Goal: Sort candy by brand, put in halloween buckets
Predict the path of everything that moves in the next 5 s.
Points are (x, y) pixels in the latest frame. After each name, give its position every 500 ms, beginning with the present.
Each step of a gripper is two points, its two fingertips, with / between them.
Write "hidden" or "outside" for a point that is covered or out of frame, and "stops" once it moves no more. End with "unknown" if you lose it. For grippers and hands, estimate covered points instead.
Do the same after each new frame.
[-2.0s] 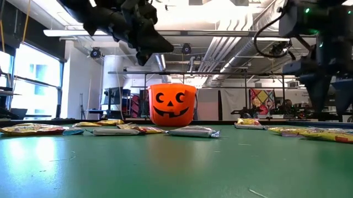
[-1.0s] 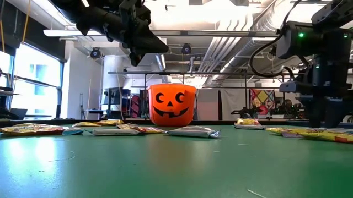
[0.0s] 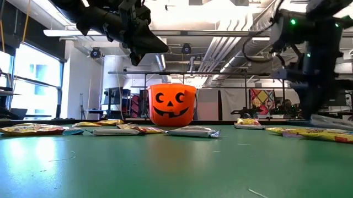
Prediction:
silver wrapped snack bar: (333, 123) (325, 65) (319, 19) hidden hidden hidden hidden hidden hidden hidden hidden
robot's left gripper: (168, 50)/(168, 50) (168, 50)/(168, 50) (168, 50)/(168, 50) (168, 50)/(168, 50) (168, 50)/(168, 50) (165, 55)/(165, 55) (154, 63)/(154, 63) (132, 75)/(132, 75) (126, 40)/(126, 40) (134, 7)/(134, 7) (138, 6)/(138, 6)
robot's right gripper: (307, 120)/(307, 120) (287, 77)/(287, 77) outside outside outside outside outside outside/(351, 2) (245, 19)/(243, 37) (196, 69)/(203, 79) (197, 72)/(204, 82)

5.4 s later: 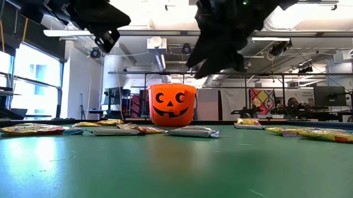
silver and blue snack bar: (193, 132) (193, 132) (193, 132) (193, 132) (191, 132) (192, 122) (200, 129) (201, 133) stops
robot's left gripper: (129, 22)/(129, 22) (114, 30)/(114, 30) (108, 44)/(108, 44) (103, 51)/(103, 51) (102, 53)/(102, 53) (104, 54)/(104, 54) (104, 54)/(104, 54) (104, 54)/(104, 54) (104, 55)/(104, 55) (103, 57)/(103, 57) (103, 57)/(103, 57)
robot's right gripper: (188, 69)/(195, 80) (187, 75)/(188, 77) (181, 111)/(191, 117) (213, 132)/(221, 134) (204, 140)/(211, 139) (211, 141)/(212, 141) (212, 119)/(212, 119) (207, 94)/(207, 95) (195, 92)/(214, 104) (196, 109)/(220, 121) (196, 109)/(219, 120)

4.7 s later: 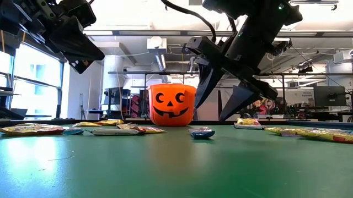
silver and blue snack bar: (201, 133) (201, 133) (201, 133) (202, 133) (203, 133) (198, 133) (198, 133) (199, 133) (200, 133) (200, 132) (201, 118)
robot's left gripper: (103, 57)/(103, 57) (103, 57)/(103, 57) (102, 58)/(102, 58) (102, 58)/(102, 58) (102, 58)/(102, 58) (100, 62)/(100, 62) stops
robot's right gripper: (196, 109)/(220, 121) (196, 109)/(218, 120) (188, 125)/(212, 136) (197, 129)/(220, 136) (186, 111)/(213, 119) (192, 128)/(202, 130) (196, 126)/(196, 126) (194, 90)/(194, 90) (191, 123)/(205, 126) (198, 135)/(201, 135) (200, 122)/(200, 122)

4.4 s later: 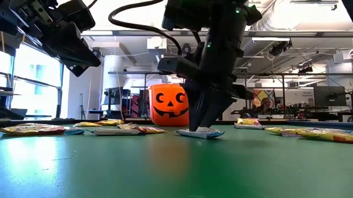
silver and blue snack bar: (200, 133) (200, 125) (217, 105) (274, 133) (279, 135) (279, 135) (280, 135) (269, 135) (253, 102) (286, 37) hidden
robot's right gripper: (196, 135)/(203, 135) (201, 129)/(201, 129) (214, 83)/(214, 83) outside (270, 67)/(284, 71) (242, 129)/(264, 127) (254, 142)/(271, 140) (251, 141)/(251, 141) (223, 115)/(223, 115) (254, 49)/(254, 49) outside

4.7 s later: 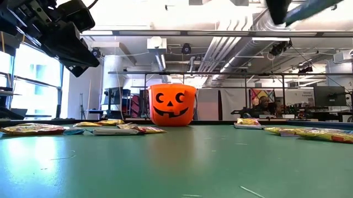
robot's left gripper: (97, 64)/(97, 64) (96, 64)/(96, 64) (96, 64)/(96, 64) (97, 64)/(97, 64) (97, 64)/(97, 64) (99, 64)/(99, 64) (101, 65)/(101, 65) (101, 65)/(101, 65) (101, 65)/(101, 65) (103, 66)/(103, 66) (106, 68)/(106, 68)
robot's right gripper: (281, 25)/(281, 25) outside outside outside outside outside outside outside outside outside outside

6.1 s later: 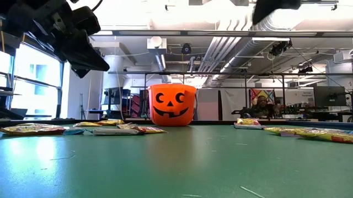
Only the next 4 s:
robot's left gripper: (109, 69)/(109, 69) (117, 74)/(117, 74) (110, 92)/(111, 91) (117, 104)/(119, 99) (109, 112)/(107, 107) (107, 112)/(103, 105) (110, 108)/(106, 104) (100, 128)/(94, 125) (103, 136)/(97, 135)
robot's right gripper: (254, 25)/(254, 25) (202, 58)/(202, 58) (199, 67)/(199, 67) (202, 73)/(202, 73) (204, 75)/(204, 75) (202, 73)/(205, 75) (200, 71)/(206, 76) stops

